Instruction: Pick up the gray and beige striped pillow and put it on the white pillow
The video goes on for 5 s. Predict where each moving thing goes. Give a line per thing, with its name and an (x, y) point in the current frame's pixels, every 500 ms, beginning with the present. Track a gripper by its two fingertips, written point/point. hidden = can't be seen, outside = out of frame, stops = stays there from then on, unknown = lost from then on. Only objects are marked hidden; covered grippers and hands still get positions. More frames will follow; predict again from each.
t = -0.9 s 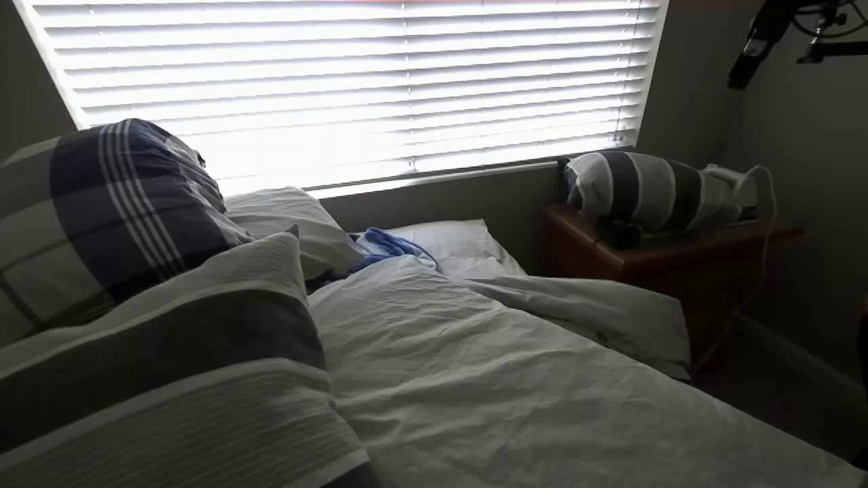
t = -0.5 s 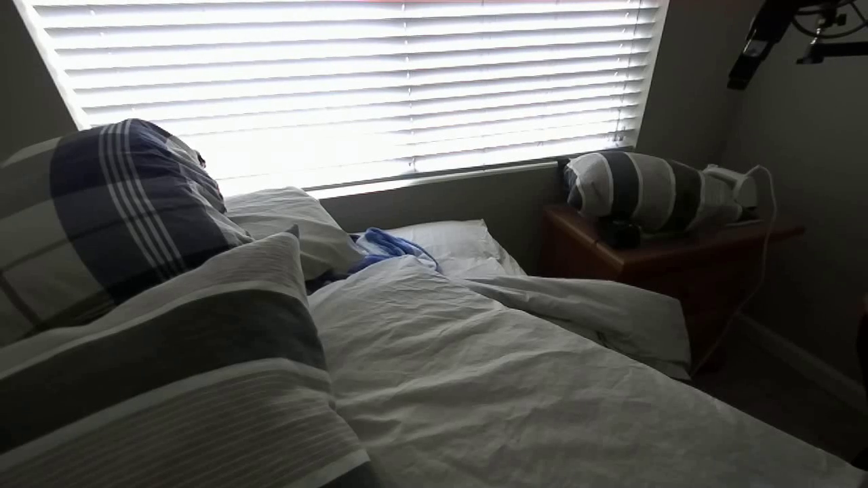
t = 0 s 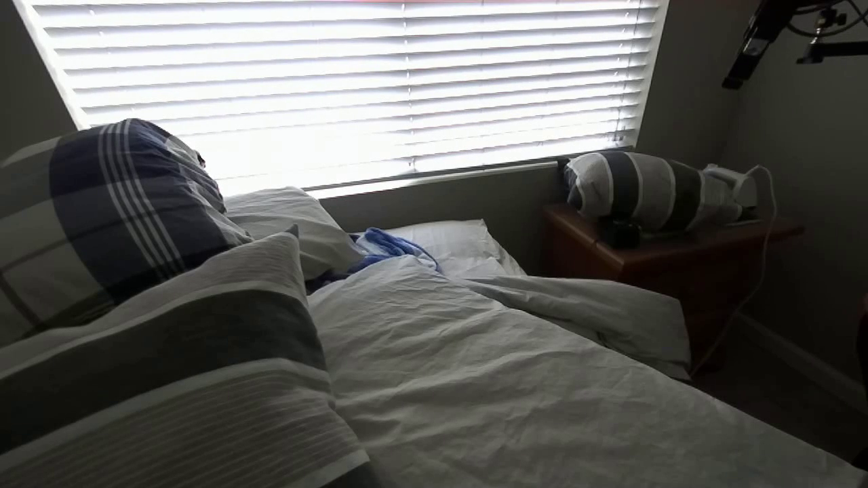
gripper: (732, 89)/(737, 81) (695, 84)/(749, 52) (593, 73)/(645, 4) (433, 116)/(422, 73) (413, 120)/(397, 80) (411, 121)/(394, 82) (346, 153)/(305, 121) (302, 205)/(243, 184) (294, 240)/(236, 229) (303, 285)/(245, 280) (285, 288)/(253, 284)

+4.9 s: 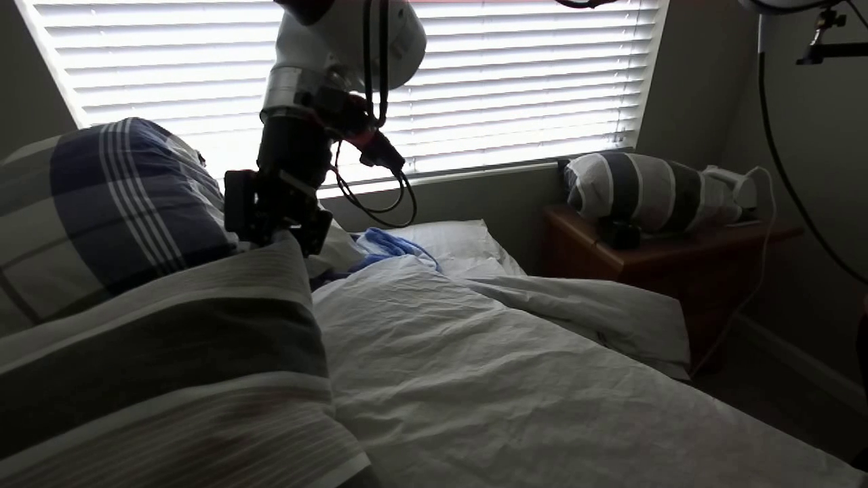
gray and beige striped pillow: (156, 405) (156, 388) (179, 331) (245, 292) (260, 286) (275, 279) (294, 274) (325, 276) (340, 280) stops
gripper: (289, 291)/(253, 286) (248, 255)/(242, 254) (201, 105)/(192, 100) (303, 41)/(296, 37) (339, 60)/(332, 56) (332, 77)/(326, 74) (379, 77)/(374, 75) (399, 95)/(387, 90) (367, 52)/(330, 26) (410, 34)/(357, 11) (468, 33)/(419, 19)

